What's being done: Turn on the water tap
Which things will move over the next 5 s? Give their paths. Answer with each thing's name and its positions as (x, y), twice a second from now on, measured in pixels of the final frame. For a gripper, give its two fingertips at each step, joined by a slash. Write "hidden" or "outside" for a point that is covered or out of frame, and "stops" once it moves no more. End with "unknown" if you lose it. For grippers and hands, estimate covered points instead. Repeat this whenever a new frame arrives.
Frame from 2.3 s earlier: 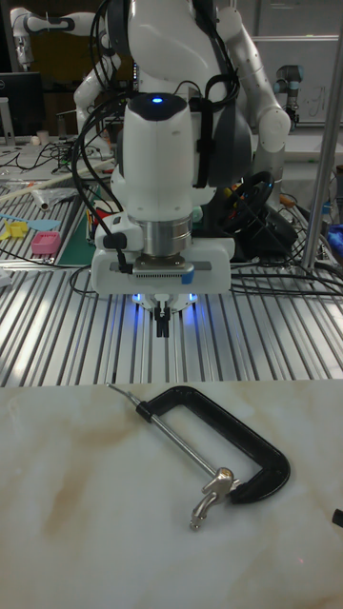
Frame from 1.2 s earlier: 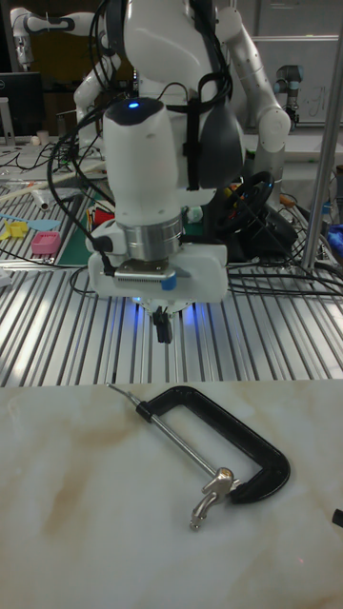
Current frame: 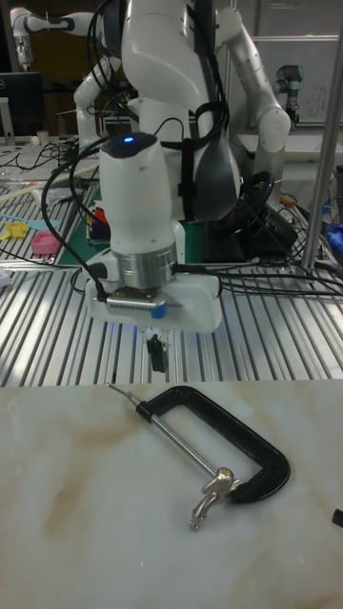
robot gripper: (156, 370)/(163, 371) (159, 373)/(165, 375) (162, 378)/(168, 380) (166, 383)/(171, 385) (174, 407)/(180, 410) (181, 427)/(187, 430) (184, 439)/(190, 441) (186, 453)/(192, 456) (186, 456)/(191, 459) (185, 457)/(191, 460) (188, 464)/(194, 467)

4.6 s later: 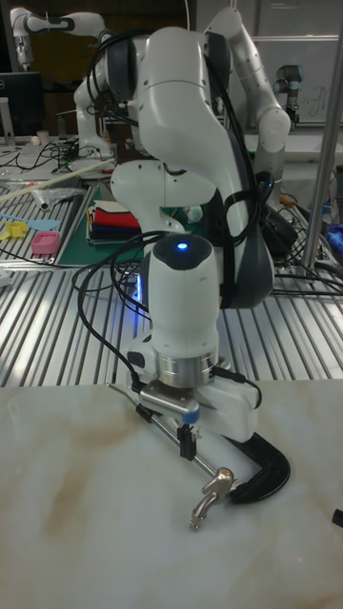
silver water tap: (213, 496) (213, 496) (213, 496) (213, 496) (213, 496) (215, 496) (218, 496) (220, 497) (223, 496) (226, 495) (229, 495)
robot gripper: (185, 457)/(191, 460) (189, 465)/(195, 468) (193, 474)/(199, 477) (196, 482)/(202, 485) (199, 489)/(204, 492) (206, 492)/(211, 495) (214, 495)/(219, 498) (222, 498)/(228, 501) (226, 496)/(232, 499) (229, 493)/(234, 497) (232, 491)/(237, 494)

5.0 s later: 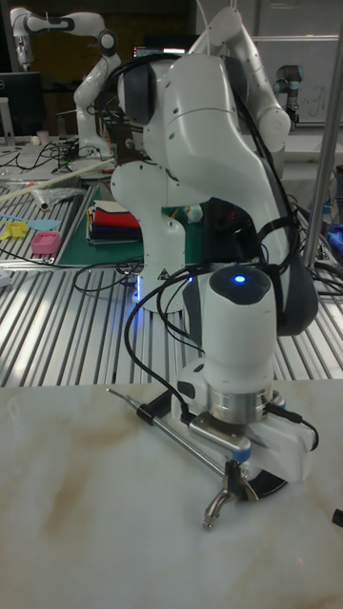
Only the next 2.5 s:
robot gripper: (232, 491)/(237, 494) (212, 477)/(217, 480) (193, 459)/(199, 461) (183, 446)/(189, 448) stops

